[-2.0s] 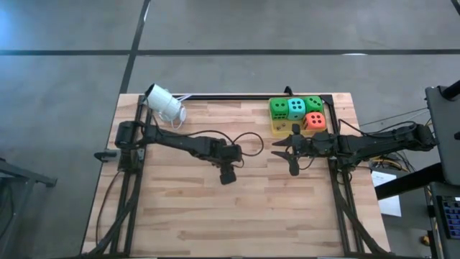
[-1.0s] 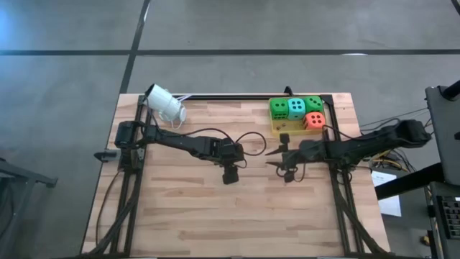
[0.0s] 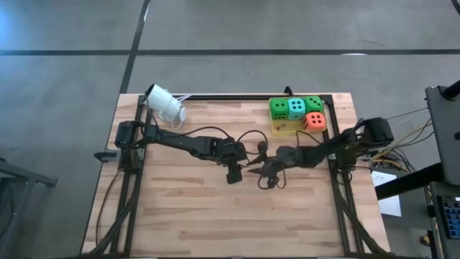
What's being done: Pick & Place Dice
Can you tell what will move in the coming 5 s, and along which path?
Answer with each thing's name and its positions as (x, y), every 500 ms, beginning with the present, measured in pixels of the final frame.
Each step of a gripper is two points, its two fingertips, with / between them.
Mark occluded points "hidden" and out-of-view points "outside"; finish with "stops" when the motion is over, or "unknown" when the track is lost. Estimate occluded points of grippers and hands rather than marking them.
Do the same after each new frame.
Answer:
robot's left gripper: (240, 160)/(242, 168) (237, 160)/(238, 168) (235, 152)/(236, 161) stops
robot's right gripper: (248, 170)/(246, 165) (250, 171)/(248, 166) (269, 177)/(267, 172) (282, 183)/(281, 178) (279, 186)/(277, 181) (278, 184)/(277, 179) (277, 184)/(276, 179) (277, 183)/(276, 181) (275, 183)/(275, 181) (274, 182)/(273, 180) (276, 176)/(276, 174)

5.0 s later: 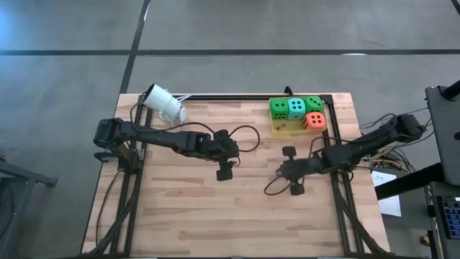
robot's left gripper: (235, 153)/(236, 162) (235, 153)/(236, 163) (235, 153)/(236, 163) (235, 153)/(236, 163) (235, 153)/(236, 163) (235, 153)/(236, 163) (235, 153)/(236, 163) (235, 153)/(236, 163) (234, 150)/(235, 152) (226, 144)/(226, 144) (200, 144)/(200, 144)
robot's right gripper: (276, 176)/(276, 174) (280, 160)/(280, 158) (283, 136)/(284, 135) (290, 120)/(291, 119) (286, 120)/(288, 118) (282, 118)/(285, 116) (279, 119)/(285, 114) (281, 119)/(286, 114) (277, 133)/(278, 133) (282, 150)/(282, 150) (291, 162)/(291, 162)

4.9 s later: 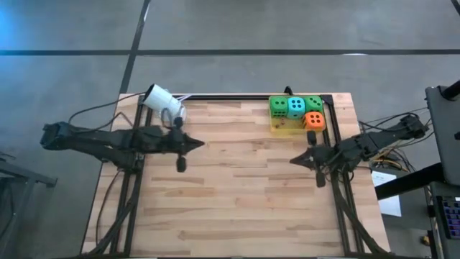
robot's left gripper: (206, 144)/(206, 144) (187, 145)/(187, 145) (180, 144)/(180, 144) (176, 145)/(176, 145) (175, 146)/(175, 146) (181, 150)/(181, 150) stops
robot's right gripper: (290, 162)/(290, 162) (299, 158)/(299, 158) (307, 154)/(307, 154) (306, 155)/(306, 155) (303, 157)/(303, 157) (294, 165)/(294, 165) stops

